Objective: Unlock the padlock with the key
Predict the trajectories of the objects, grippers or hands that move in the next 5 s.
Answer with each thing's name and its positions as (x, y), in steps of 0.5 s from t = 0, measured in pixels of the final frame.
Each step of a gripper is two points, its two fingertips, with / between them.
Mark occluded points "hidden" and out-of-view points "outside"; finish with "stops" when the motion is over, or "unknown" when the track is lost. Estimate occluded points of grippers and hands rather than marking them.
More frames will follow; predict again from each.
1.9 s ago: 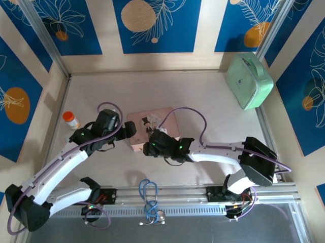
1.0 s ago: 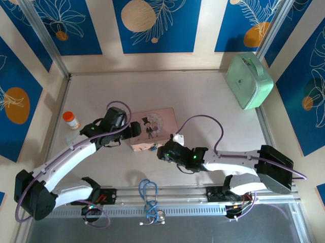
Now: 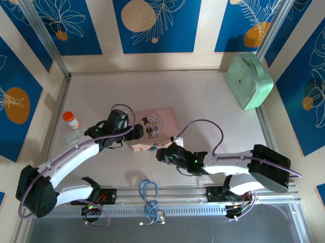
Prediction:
small silver key: (150, 150) hidden hidden hidden hidden hidden hidden hidden (161, 151) hidden hidden
robot's left gripper: (126, 133)/(141, 131) (129, 136)/(143, 133) (129, 135)/(142, 133) (130, 134)/(143, 132) stops
robot's right gripper: (160, 152)/(169, 153) (153, 150)/(161, 151) (150, 146)/(157, 147) (150, 145)/(157, 146) (152, 146)/(157, 146) (156, 148)/(160, 149) (159, 147)/(162, 148) (163, 145)/(165, 145) (165, 146)/(173, 148) (163, 150)/(173, 148) (157, 148)/(169, 146)

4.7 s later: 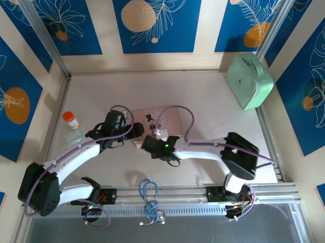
robot's right gripper: (157, 149)/(169, 147) (161, 147)/(172, 145) (161, 146)/(168, 145) (162, 149)/(164, 148) (160, 148)/(169, 145) (156, 147)/(162, 144) (160, 147)/(163, 146) (156, 152)/(167, 147) (165, 145)/(165, 145) (156, 152)/(164, 150) (155, 151)/(163, 150)

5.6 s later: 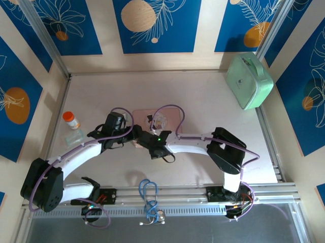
pink tin box: (157, 128) (157, 127) (158, 127) (158, 127) (158, 127) (158, 127) (157, 127) (159, 126) (162, 121) (160, 117) (160, 115)
robot's left gripper: (132, 135)/(141, 132) (129, 137)/(139, 133) (132, 136)/(141, 133) (129, 131)/(138, 128) (129, 135)/(138, 132) (130, 135)/(138, 132) (130, 135)/(138, 132) (131, 135)/(139, 131) (138, 137)/(145, 133) (139, 137)/(147, 133) (140, 135)/(149, 131)
robot's right gripper: (160, 150)/(161, 150) (164, 151)/(169, 149) (167, 148)/(170, 148) (162, 149)/(166, 149) (155, 150)/(161, 149) (153, 150)/(162, 147) (158, 149)/(162, 148) (165, 149)/(166, 149) (170, 144)/(170, 144) (172, 136)/(173, 136) (172, 131)/(172, 131)

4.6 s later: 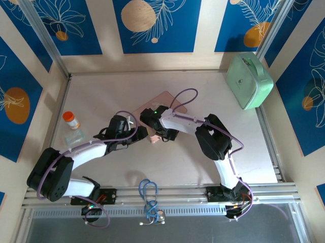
pink tin box: (160, 116) (160, 114) (160, 113) (159, 112) (157, 113) (153, 114) stops
small blue padlock: hidden hidden hidden hidden hidden hidden (177, 138) (177, 143) (169, 141) stops
small silver key: hidden hidden hidden hidden hidden (172, 154) (175, 146) (176, 149) (168, 147) stops
robot's left gripper: (139, 137)/(148, 133) (141, 135)/(151, 130) (145, 132)/(154, 127) (145, 130)/(154, 126) (139, 131)/(148, 126) (131, 134)/(141, 130) (130, 133)/(139, 131) (148, 145)/(156, 143) (144, 140)/(151, 138) (137, 142)/(144, 139) (133, 143)/(141, 140)
robot's right gripper: (173, 135)/(173, 135) (172, 132)/(172, 132) (174, 130)/(175, 130) (180, 122)/(180, 122) (180, 137)/(181, 137) (174, 150)/(175, 151) (176, 143)/(176, 143) (180, 147)/(180, 147) (170, 143)/(170, 144) (169, 143)/(171, 144) (175, 142)/(181, 144)

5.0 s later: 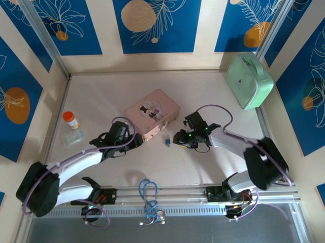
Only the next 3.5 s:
robot's left gripper: (133, 143)/(141, 140) (113, 129)/(128, 127) (90, 128)/(110, 124) (86, 122)/(104, 120) (90, 118)/(108, 117) (92, 115)/(110, 115) (96, 115)/(114, 115) (96, 115)/(114, 115)
robot's right gripper: (175, 142)/(181, 144) (199, 129)/(212, 131) (218, 133)/(236, 139) (224, 127)/(242, 134) (211, 116)/(228, 118) (209, 114)/(226, 115) stops

